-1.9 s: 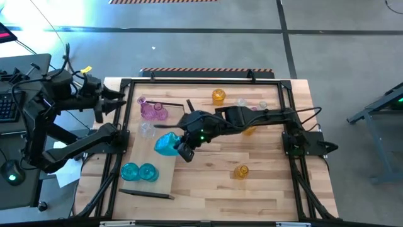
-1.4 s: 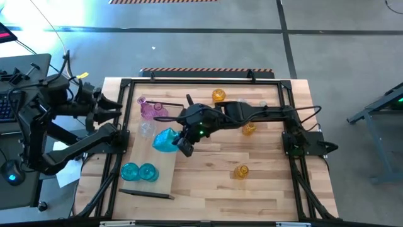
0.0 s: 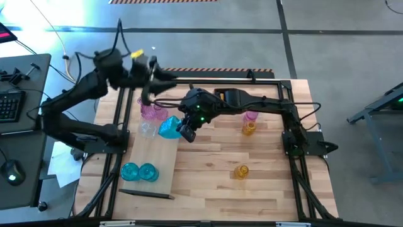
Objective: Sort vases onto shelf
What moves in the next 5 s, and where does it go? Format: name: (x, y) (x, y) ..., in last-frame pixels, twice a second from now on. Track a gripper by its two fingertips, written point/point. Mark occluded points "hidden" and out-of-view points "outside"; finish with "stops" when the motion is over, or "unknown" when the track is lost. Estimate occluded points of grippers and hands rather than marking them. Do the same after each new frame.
square teal glass vase: (171, 128) (169, 132) (168, 135) (167, 139) (165, 143) stops
robot's left gripper: (177, 78)/(176, 85) (156, 107)/(156, 112) (153, 121)/(154, 126) (155, 135)/(155, 141) (157, 139)/(158, 145) (159, 140)/(159, 146) (161, 142)/(161, 147) (160, 142)/(161, 148) (160, 143)/(161, 148) (158, 140)/(159, 146) (154, 145)/(155, 150)
robot's right gripper: (178, 130)/(178, 129) (177, 130)/(177, 129) (173, 135)/(173, 134) (172, 142)/(173, 141) (169, 144)/(169, 143) (169, 144)/(169, 143) (170, 143)/(170, 143) (169, 142)/(170, 141) (169, 141)/(169, 140) (167, 139)/(167, 138) (167, 139)/(167, 138)

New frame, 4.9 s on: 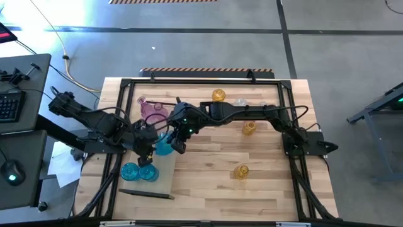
square teal glass vase: (164, 144) (165, 143) (166, 141) (167, 139) (171, 139) (171, 138) (171, 137) (171, 137) (170, 139) (167, 144) (165, 148)
robot's left gripper: (155, 144)/(156, 149) (155, 143)/(156, 149) (158, 144)/(160, 149) (158, 142)/(160, 147) (157, 141)/(158, 146) (153, 139)/(155, 144) (150, 127)/(151, 132) (144, 118)/(144, 122) stops
robot's right gripper: (167, 139)/(167, 138) (166, 139)/(166, 138) (166, 140)/(167, 138) (156, 136)/(156, 133) (155, 133)/(156, 131) (164, 112)/(165, 111) (184, 109)/(184, 109) (182, 124)/(182, 124) (176, 131)/(176, 131) (173, 137)/(173, 137) (171, 145)/(171, 145)

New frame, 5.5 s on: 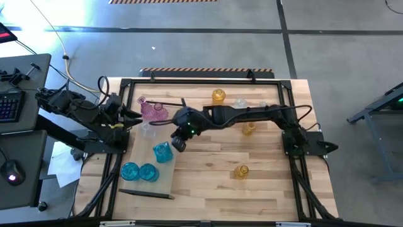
square teal glass vase: (163, 152) (163, 152) (163, 152) (163, 152) (162, 157) (162, 162) (163, 166) (164, 170) stops
robot's right gripper: (171, 137)/(171, 137) (169, 137)/(169, 137) (164, 137)/(164, 137) (161, 141)/(161, 141) (162, 148)/(162, 148) (163, 155)/(163, 155) (163, 158)/(163, 158) (161, 151)/(161, 151) (174, 144)/(174, 144) (182, 149)/(182, 149) (175, 157)/(175, 157)

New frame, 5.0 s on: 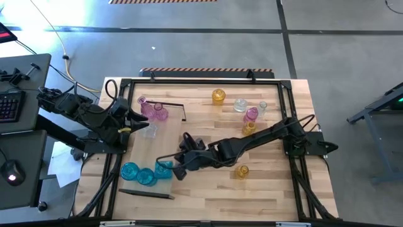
square teal glass vase: (164, 170) (163, 171) (161, 177) (162, 177) (161, 177) (161, 177) (160, 177) (160, 178) (159, 177) stops
robot's left gripper: (148, 120)/(149, 124) (148, 120)/(149, 124) (148, 119)/(149, 124) (148, 119)/(149, 124) (148, 119)/(149, 124) (148, 120)/(149, 124) (149, 119)/(150, 124) (150, 119)/(150, 124) (151, 120)/(151, 125) (151, 120)/(151, 125) (141, 106)/(143, 111)
robot's right gripper: (175, 157)/(175, 157) (172, 162)/(172, 162) (170, 166)/(170, 166) (172, 170)/(172, 170) (171, 174)/(171, 174) (169, 176)/(169, 176) (169, 178)/(169, 178) (167, 180)/(167, 180) (165, 179)/(165, 179) (175, 171)/(175, 171) (202, 143)/(202, 143)

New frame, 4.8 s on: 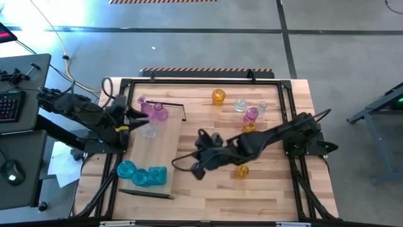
robot's left gripper: (149, 116)/(150, 121) (134, 100)/(135, 104) (122, 82)/(125, 84) (117, 79)/(120, 82) (143, 88)/(147, 93) (115, 54)/(121, 59) (115, 58)/(121, 62) (119, 58)/(125, 62) (121, 57)/(126, 61) stops
robot's right gripper: (191, 154)/(191, 154) (204, 128)/(206, 124) (211, 92)/(216, 85) (215, 93)/(219, 87) (215, 93)/(218, 87) (215, 94)/(218, 87) (214, 91)/(219, 86) (211, 89)/(216, 84) (211, 89)/(216, 84) (211, 88)/(215, 83) (202, 76)/(207, 70)

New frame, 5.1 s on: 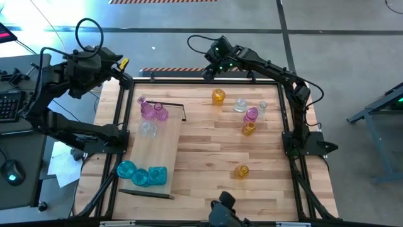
wide amber glass vase: (219, 97) (219, 97) (219, 98) (219, 100) (219, 103) (214, 113) (192, 129) (176, 136) (166, 141) stops
robot's left gripper: (123, 56)/(129, 60) (123, 56)/(128, 60) (123, 56)/(128, 60) (123, 56)/(128, 60) (123, 56)/(128, 60) (122, 59)/(127, 63) (116, 67)/(121, 72) (125, 94)/(128, 99) (138, 113)/(138, 117) (147, 130)/(147, 133) (155, 141)/(155, 143)
robot's right gripper: (202, 75)/(207, 69) (220, 91)/(225, 85) (218, 94)/(222, 87) (220, 96)/(222, 93) (221, 98)/(221, 97) (214, 106)/(215, 105) (200, 125)/(200, 124) (181, 131)/(182, 130) (172, 135)/(172, 134) stops

